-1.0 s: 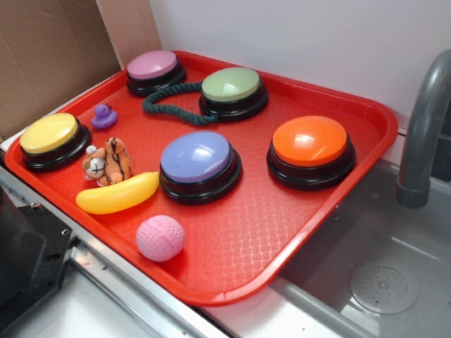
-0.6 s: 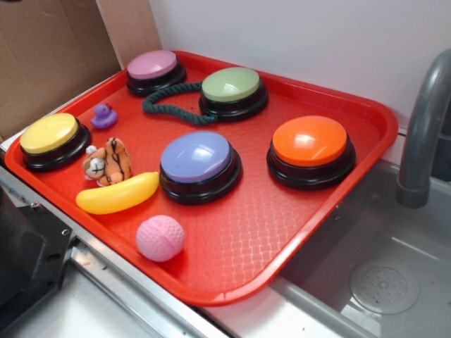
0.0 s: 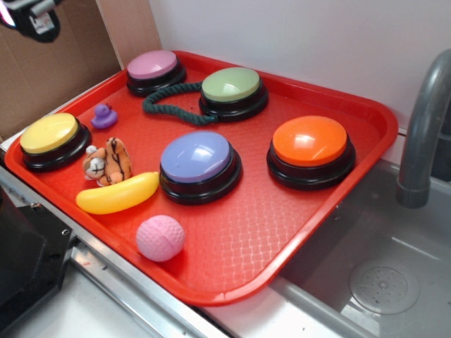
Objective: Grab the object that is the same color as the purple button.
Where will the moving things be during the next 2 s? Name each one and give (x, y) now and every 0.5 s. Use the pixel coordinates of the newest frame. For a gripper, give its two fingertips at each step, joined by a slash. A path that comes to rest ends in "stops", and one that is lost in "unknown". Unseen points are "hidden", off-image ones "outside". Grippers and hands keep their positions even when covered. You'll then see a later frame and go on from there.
robot's right gripper: (25, 24)/(51, 34) (60, 68)/(89, 81) (86, 98)/(116, 111) (100, 117)/(124, 127) (102, 117)/(123, 125)

